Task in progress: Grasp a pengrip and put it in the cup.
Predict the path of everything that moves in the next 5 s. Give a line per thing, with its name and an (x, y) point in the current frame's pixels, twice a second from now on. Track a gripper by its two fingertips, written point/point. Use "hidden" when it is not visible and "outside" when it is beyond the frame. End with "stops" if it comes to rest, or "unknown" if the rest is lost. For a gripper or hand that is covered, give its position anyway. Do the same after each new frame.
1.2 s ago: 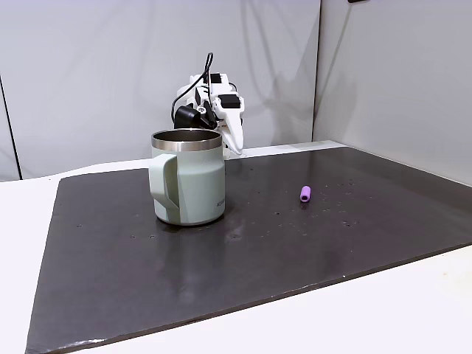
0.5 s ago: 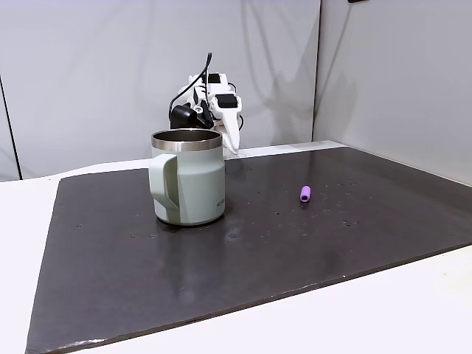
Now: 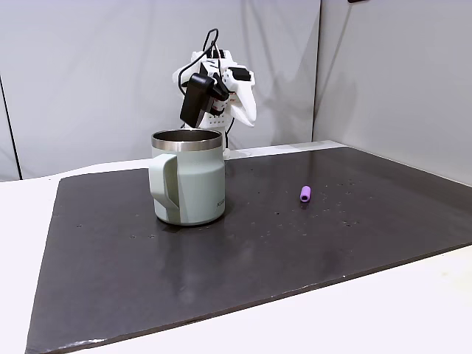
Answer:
purple pen grip: (305, 194) (305, 194) (305, 194) (305, 194) (305, 194) (305, 194) (305, 194) (305, 194) (304, 194) (293, 170) (275, 130)
white robot gripper: (250, 125)/(254, 122) (266, 110)/(272, 107) (283, 104)/(292, 101) (285, 105)/(300, 103) (272, 120)/(296, 119) (286, 147)/(316, 147) (291, 170)/(321, 173) (293, 189)/(321, 192) (296, 195)/(315, 198) (288, 171)/(301, 173) (271, 130)/(284, 132)

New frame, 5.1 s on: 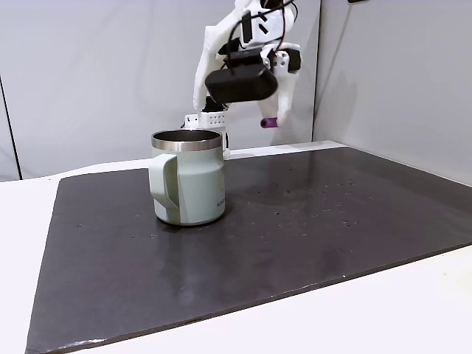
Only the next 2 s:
purple pen grip: (271, 122) (205, 82) (172, 87) (171, 92) hidden
white robot gripper: (268, 122)/(280, 124) (206, 83)/(212, 83) (175, 88)/(178, 88) (174, 93)/(177, 95) (180, 100)/(190, 91)

